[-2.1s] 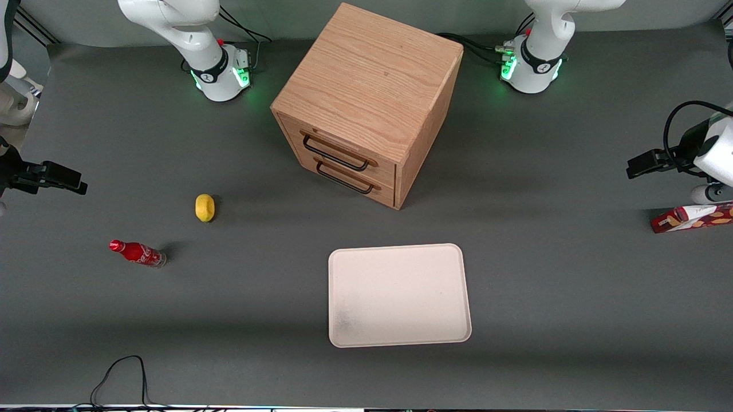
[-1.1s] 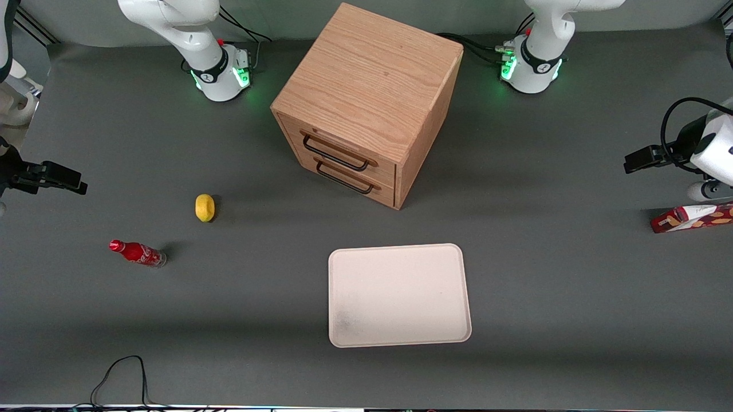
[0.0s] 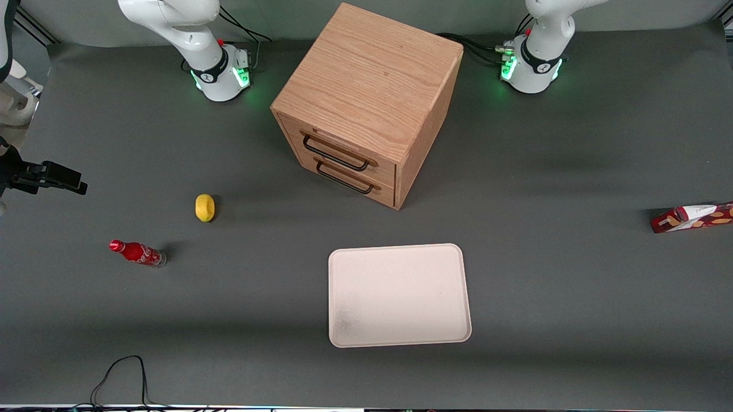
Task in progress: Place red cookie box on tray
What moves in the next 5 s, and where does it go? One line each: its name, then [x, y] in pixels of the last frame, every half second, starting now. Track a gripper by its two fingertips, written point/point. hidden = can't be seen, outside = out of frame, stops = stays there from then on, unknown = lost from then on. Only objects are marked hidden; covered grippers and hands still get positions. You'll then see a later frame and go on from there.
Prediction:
gripper: outside outside outside outside [726, 181]/outside [709, 193]/[722, 222] [708, 195]/[719, 221] [710, 208]/[711, 211] outside outside outside

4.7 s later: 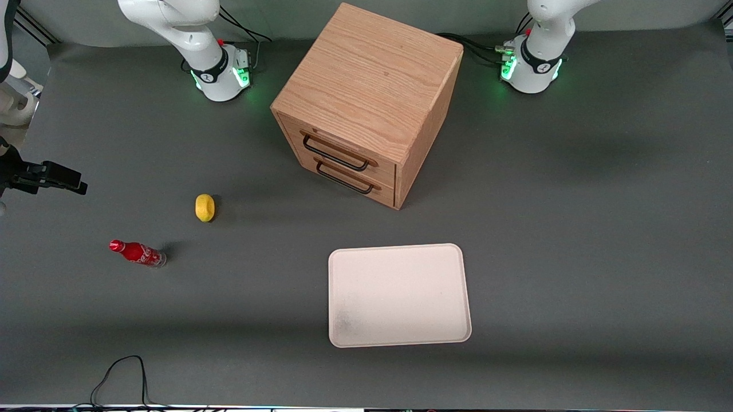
red cookie box: hidden [678, 150] [627, 175] [540, 217] [455, 259] [459, 283] [457, 286] stops
gripper: outside outside [592, 161]/[593, 162] [479, 209]/[480, 209] [453, 259]/[454, 259] [458, 284]/[459, 284] [455, 287]/[456, 287] [449, 289]/[462, 286] [454, 287]/[487, 278] [537, 241]/[579, 236] [622, 173]/[668, 166]

